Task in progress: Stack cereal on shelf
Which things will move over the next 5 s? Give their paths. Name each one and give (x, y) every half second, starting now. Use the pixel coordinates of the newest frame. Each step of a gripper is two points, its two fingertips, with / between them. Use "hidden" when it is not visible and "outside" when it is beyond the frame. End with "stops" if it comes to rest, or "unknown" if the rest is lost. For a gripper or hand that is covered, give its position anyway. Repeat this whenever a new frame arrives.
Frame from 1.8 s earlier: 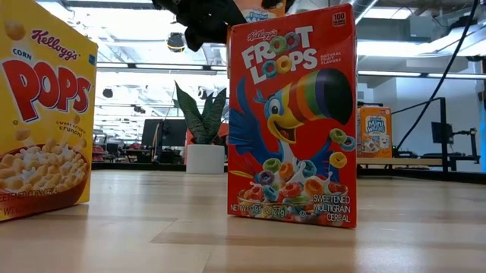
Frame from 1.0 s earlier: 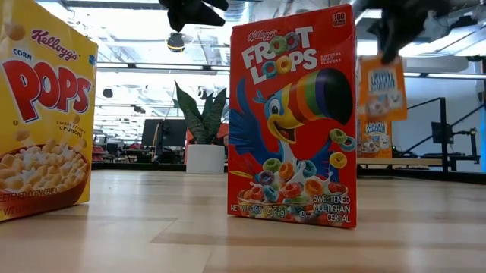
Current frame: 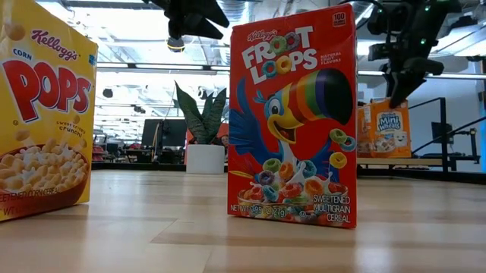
left gripper: (229, 25)/(223, 37) (229, 27)/(223, 38) (229, 27)/(223, 38) (232, 34)/(226, 45) (233, 32)/(226, 44) (234, 31)/(225, 45) (233, 32)/(224, 46) (233, 32)/(223, 47) (233, 32)/(222, 47) (233, 32)/(223, 47) (231, 26)/(222, 41)
right gripper: (393, 108)/(388, 106) (391, 111)/(387, 109) (397, 118)/(390, 114) (406, 119)/(398, 115) (404, 115)/(397, 113) (403, 104)/(397, 102) (407, 88)/(402, 87) (411, 82)/(407, 80) (413, 91)/(410, 89) (411, 100)/(408, 100) (397, 96)/(393, 95)

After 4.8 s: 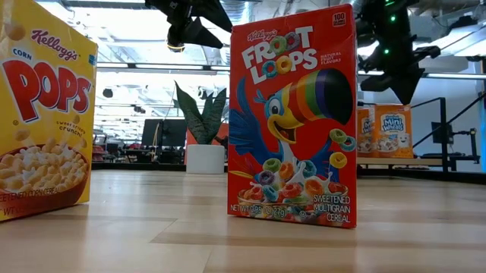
left gripper: (233, 32)/(223, 47) (227, 17)/(221, 33) (221, 3)/(219, 18) outside outside outside outside outside outside outside outside
right gripper: (407, 105)/(404, 105) (381, 82)/(377, 81) (356, 58)/(351, 56) (349, 46)/(344, 45) (348, 36)/(342, 36) (317, 18)/(323, 23) (304, 23)/(315, 27) (308, 17)/(319, 23) (280, 18)/(313, 32) (280, 35)/(314, 46) (283, 56)/(313, 61)

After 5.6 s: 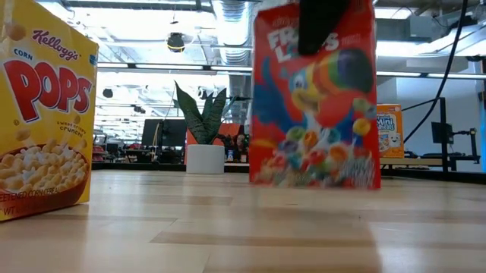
red Froot Loops cereal box: (314, 93) (325, 39) (346, 88) (345, 108) (344, 128) stops
right gripper: (306, 55)/(319, 57) (324, 20)/(328, 21) (350, 74)/(347, 71) (348, 96)/(345, 93) (345, 118)/(343, 114) (344, 119)/(342, 114) (343, 120)/(341, 115) (349, 120)/(344, 115) (352, 114)/(345, 111) (338, 69)/(337, 50) (306, 32)/(304, 20)

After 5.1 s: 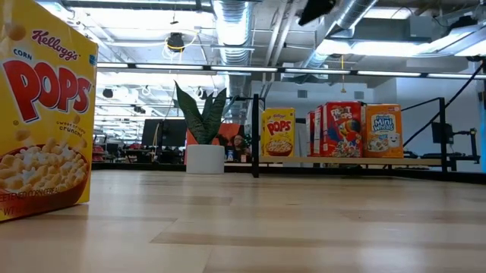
yellow Corn Pops cereal box: (41, 111) (54, 112) (106, 116) (234, 128) (321, 134) (331, 134) stops
left gripper: outside outside (52, 189)/(65, 177) (221, 206)/(219, 188) (305, 164)/(275, 154) (188, 91)/(160, 80) (133, 34)/(121, 21) (124, 17)/(124, 0) (124, 20)/(128, 1) (124, 24)/(133, 1) (124, 26)/(135, 3)
right gripper: (300, 24)/(298, 14) (294, 14)/(295, 10) (293, 12)/(297, 12) (306, 5)/(310, 1) (330, 9)/(340, 4) (322, 2)/(364, 4) (322, 36)/(384, 40) (319, 63)/(384, 66) (310, 73)/(372, 75) (301, 83)/(360, 83) (299, 92)/(357, 90)

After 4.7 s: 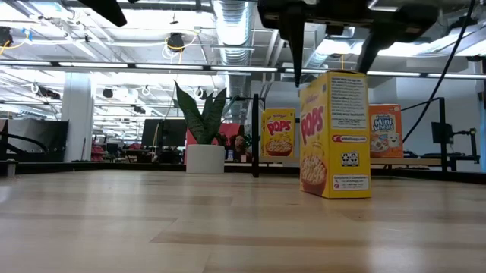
yellow Corn Pops cereal box: (334, 134) (334, 134) (336, 134) (331, 116) (306, 100) (293, 109) (294, 126) stops
left gripper: (124, 25)/(134, 2) (124, 26)/(135, 4) (125, 26)/(138, 4) (125, 25)/(139, 3) (128, 26)/(144, 3) (137, 31)/(157, 12) (147, 38)/(171, 23) (147, 39)/(171, 24) (147, 39)/(172, 24) stops
right gripper: (297, 87)/(355, 86) (298, 94)/(357, 92) (304, 100)/(354, 97) (313, 83)/(347, 81) (306, 76)/(313, 74) (298, 94)/(292, 91) (296, 113)/(291, 109) (295, 114)/(290, 110) (290, 106)/(285, 103) (290, 76)/(285, 60) (306, 82)/(298, 55)

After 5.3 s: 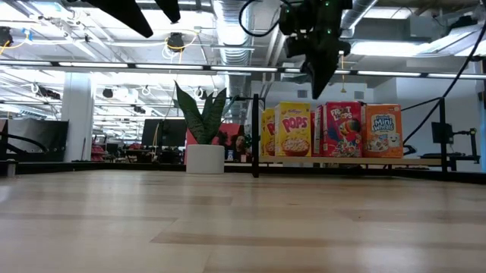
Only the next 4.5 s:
left gripper: (151, 36)/(178, 22) (155, 39)/(181, 26) (155, 39)/(182, 26) outside outside (111, 44)/(101, 74) (95, 40)/(104, 80) (87, 52)/(100, 89) stops
right gripper: (315, 99)/(304, 74) (314, 110)/(310, 95) (305, 108)/(302, 100) (331, 29)/(329, 20) (402, 8)/(414, 14) (384, 23)/(415, 58) (376, 69)/(406, 114) (372, 80)/(411, 122) stops

